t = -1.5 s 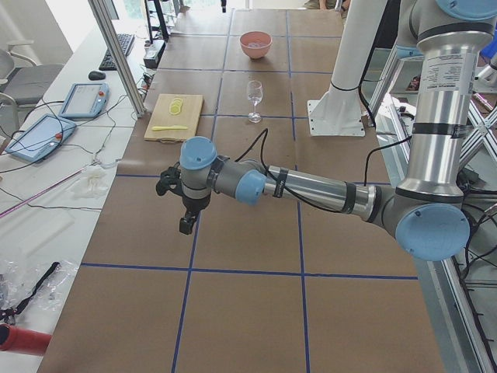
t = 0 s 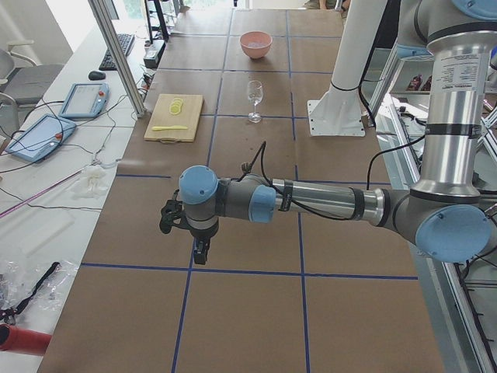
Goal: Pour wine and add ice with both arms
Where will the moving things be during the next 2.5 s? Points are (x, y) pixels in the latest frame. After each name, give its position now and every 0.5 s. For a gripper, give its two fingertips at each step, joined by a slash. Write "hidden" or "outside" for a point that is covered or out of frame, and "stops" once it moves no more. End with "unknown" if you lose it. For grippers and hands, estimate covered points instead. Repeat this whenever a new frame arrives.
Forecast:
robot's left gripper: (204, 259)/(210, 232) (206, 261)/(212, 234) (210, 265)/(215, 237) (214, 269)/(218, 241) stops

